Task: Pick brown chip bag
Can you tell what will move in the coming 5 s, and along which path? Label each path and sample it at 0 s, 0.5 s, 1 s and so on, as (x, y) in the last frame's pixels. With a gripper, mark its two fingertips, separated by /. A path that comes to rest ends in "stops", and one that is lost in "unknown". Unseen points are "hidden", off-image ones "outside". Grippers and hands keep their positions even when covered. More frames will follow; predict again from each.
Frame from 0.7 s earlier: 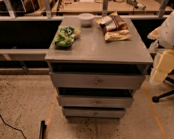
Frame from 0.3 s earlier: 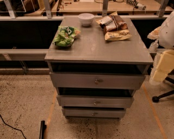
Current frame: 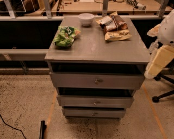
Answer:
robot gripper: (148, 77)/(147, 70) (139, 58)/(138, 55) (132, 45)/(132, 42) (128, 37)/(128, 35) (127, 36)/(127, 34) (121, 33)/(122, 31) (115, 29)/(116, 29) (110, 30)/(112, 31) (108, 32)/(109, 33) stops

